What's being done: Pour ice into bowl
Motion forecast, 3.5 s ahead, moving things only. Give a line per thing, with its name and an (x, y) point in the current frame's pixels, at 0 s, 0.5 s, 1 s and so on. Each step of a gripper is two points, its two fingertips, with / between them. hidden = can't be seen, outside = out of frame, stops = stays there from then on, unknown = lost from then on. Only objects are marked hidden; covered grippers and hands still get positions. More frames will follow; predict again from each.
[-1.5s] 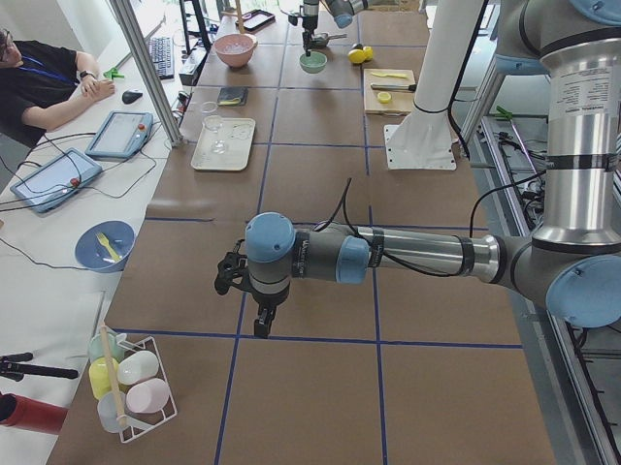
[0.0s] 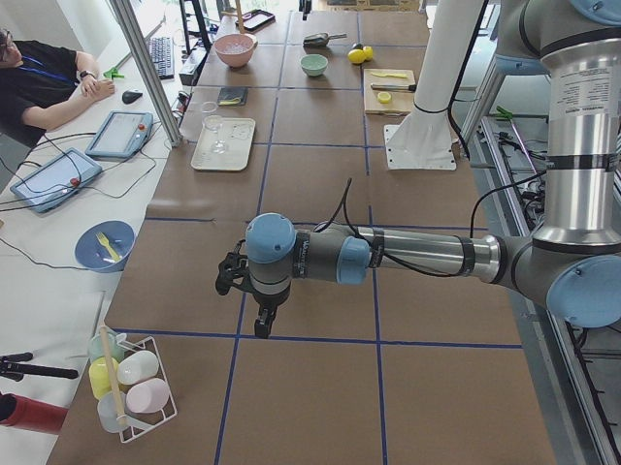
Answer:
robot's right gripper: (304, 22)/(301, 13) (316, 7)/outside (318, 8)/(317, 1) stops

